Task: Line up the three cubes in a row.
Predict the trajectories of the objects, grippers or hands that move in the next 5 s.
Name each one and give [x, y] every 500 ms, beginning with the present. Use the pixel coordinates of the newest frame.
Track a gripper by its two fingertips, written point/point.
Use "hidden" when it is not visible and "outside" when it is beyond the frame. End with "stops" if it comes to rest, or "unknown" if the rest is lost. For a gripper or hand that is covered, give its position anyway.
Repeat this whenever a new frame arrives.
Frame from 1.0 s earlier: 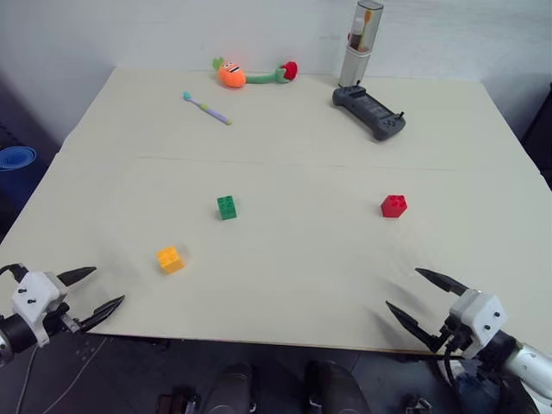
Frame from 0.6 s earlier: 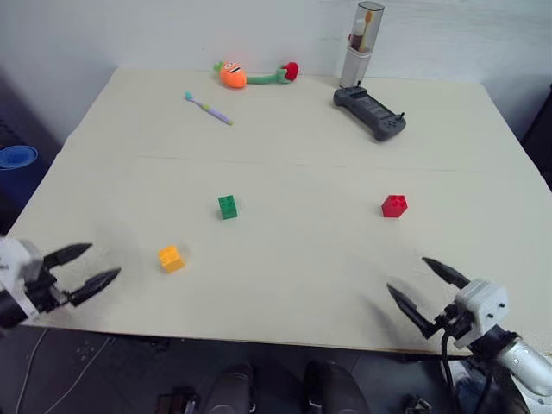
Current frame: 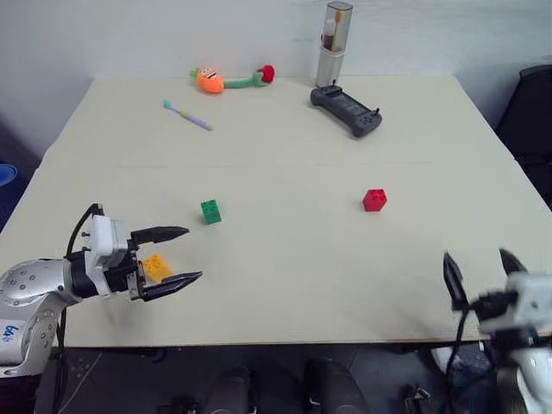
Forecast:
red toy block: [374, 200] [383, 200] [384, 201] [380, 201] [349, 290] [352, 285] [353, 286] [354, 287] [353, 285] [354, 285] [358, 287]
green toy block: [210, 211] [216, 209] [217, 208] [216, 209] [217, 208] [216, 209] [218, 209] [220, 208] [218, 208] [219, 207] [225, 210]
yellow toy block: [157, 268] [161, 264] [163, 262] [162, 263] [163, 262] [161, 263] [162, 263] [164, 262] [163, 262] [164, 262] [166, 259]
left gripper: [190, 230]/[203, 273] [211, 232]/[225, 273] [210, 234]/[225, 274] [210, 228]/[227, 269] [206, 229]/[221, 269] [202, 229]/[216, 269] [91, 219]/[122, 243] [74, 268]/[102, 286] [204, 185]/[222, 215] [230, 191]/[241, 215] [238, 201]/[240, 217]
right gripper: [500, 248]/[446, 252] [452, 186]/[423, 182] [397, 190]/[370, 189] [394, 193]/[373, 202] [350, 277]/[348, 299] [349, 265]/[348, 298] [367, 236]/[358, 285] [354, 230]/[341, 281] [349, 235]/[338, 286] [358, 237]/[344, 289] [369, 246]/[354, 300]

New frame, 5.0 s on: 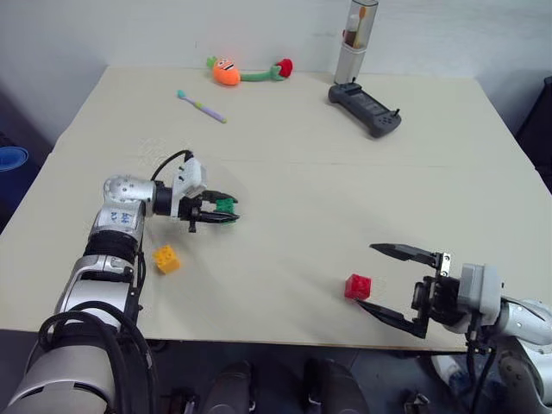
green toy block: [225, 210] [270, 262] [285, 281] [295, 283] [301, 285] [299, 285] [297, 285] [296, 285] [295, 285] [298, 285] [301, 285]
yellow toy block: [166, 259] [164, 262] hidden hidden [172, 259] [167, 262] [164, 263] [163, 263] [169, 272] [210, 285] [237, 290]
left gripper: [238, 201]/[240, 217] [287, 257]/[281, 276] [300, 274]/[296, 295] [309, 273]/[307, 297] [292, 257]/[295, 290] [172, 220]/[187, 254] [112, 237]/[129, 266] [158, 244]/[169, 275] [184, 261]/[185, 279] [227, 279]/[222, 299] [254, 285]/[248, 305]
right gripper: [369, 246]/[354, 300] [396, 263]/[385, 323] [389, 278]/[378, 341] [384, 272]/[370, 334] [377, 267]/[362, 326] [370, 254]/[357, 310] [353, 246]/[344, 302] [349, 244]/[339, 300] [362, 256]/[351, 310] [377, 277]/[368, 337] [373, 273]/[362, 334]

